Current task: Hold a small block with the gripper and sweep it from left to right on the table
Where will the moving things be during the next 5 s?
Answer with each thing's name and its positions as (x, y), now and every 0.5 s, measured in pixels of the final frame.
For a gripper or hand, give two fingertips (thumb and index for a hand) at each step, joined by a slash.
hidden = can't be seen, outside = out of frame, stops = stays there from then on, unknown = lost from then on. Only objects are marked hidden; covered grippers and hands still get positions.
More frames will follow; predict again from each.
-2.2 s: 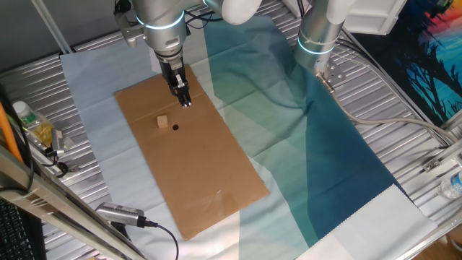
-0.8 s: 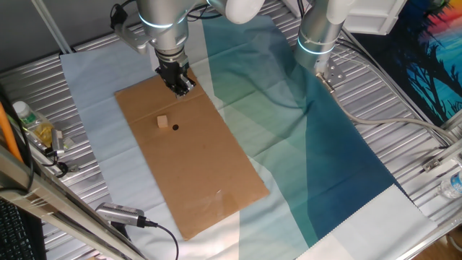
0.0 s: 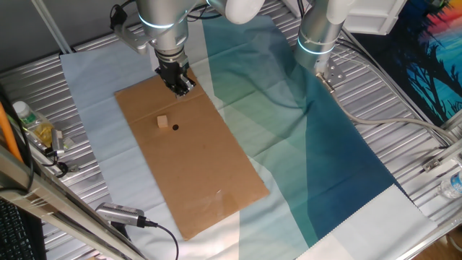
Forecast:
gripper: (178, 98)/(178, 98) (178, 98)/(178, 98) (174, 99)/(174, 99) (169, 102)/(169, 102) (167, 102)/(167, 102) (163, 101)/(163, 101) (160, 101)/(160, 101) (159, 104)/(153, 102) (156, 109)/(151, 107) (155, 111)/(149, 109) (160, 116)/(145, 111)

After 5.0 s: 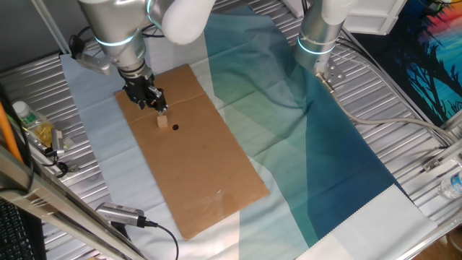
gripper: (160, 116)/(145, 111) (161, 120)/(146, 115) stops

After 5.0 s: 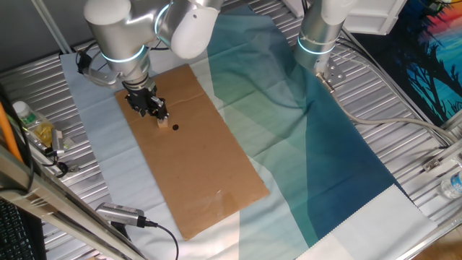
white plastic drawer box: (373, 13) (373, 13) (373, 13) (373, 13) (373, 13) (373, 13) (373, 13) (373, 13) (373, 13) (376, 15) (382, 19)
hand on the right: outside outside outside outside outside outside outside outside (433, 6)/(414, 17) (434, 4)/(415, 11) (435, 1)/(417, 2)
gripper: (161, 123)/(146, 118) (161, 123)/(146, 117) (161, 123)/(145, 117) (161, 121)/(144, 119) (162, 120)/(144, 121) (167, 119)/(150, 120) (170, 122)/(153, 123) (170, 124)/(153, 125) (171, 125)/(154, 126) (168, 126)/(157, 127) (167, 126)/(159, 127)

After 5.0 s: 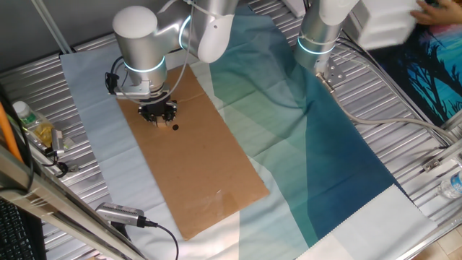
small wooden block: (162, 121) (161, 121) (161, 122) (164, 126) (170, 133) (176, 140) (179, 144) (181, 146) (183, 148) stops
white plastic drawer box: (382, 19) (398, 32) (408, 41) stops
hand on the left: outside outside (405, 8)/(397, 12) (400, 10)/(392, 12) (382, 12)/(374, 11) (364, 14)/(356, 9) (359, 16)/(351, 10) (357, 17)/(350, 11) (356, 19)/(349, 12) outside outside
hand on the right: (435, 1)/(417, 2) (448, 19)/(433, 23) (457, 30)/(443, 35) (454, 40)/(442, 47) (446, 58)/(440, 69) (438, 76)/(437, 92) (434, 82)/(435, 99) (430, 86)/(433, 103) (427, 89)/(431, 105) outside outside
gripper: (167, 126)/(159, 127) (166, 126)/(159, 127) (167, 127)/(159, 127) (170, 131)/(162, 130) (173, 136)/(166, 135) (180, 145)/(172, 143) (185, 153)/(178, 150) stops

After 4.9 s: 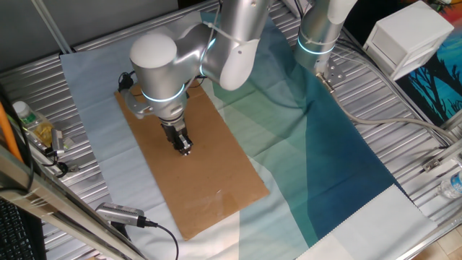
gripper: (184, 155)/(179, 150) (184, 157)/(180, 151) (184, 156)/(180, 151) (185, 157)/(178, 149) (184, 154)/(178, 146) (183, 150)/(177, 141) (182, 141)/(178, 136) (180, 136)/(180, 136) stops

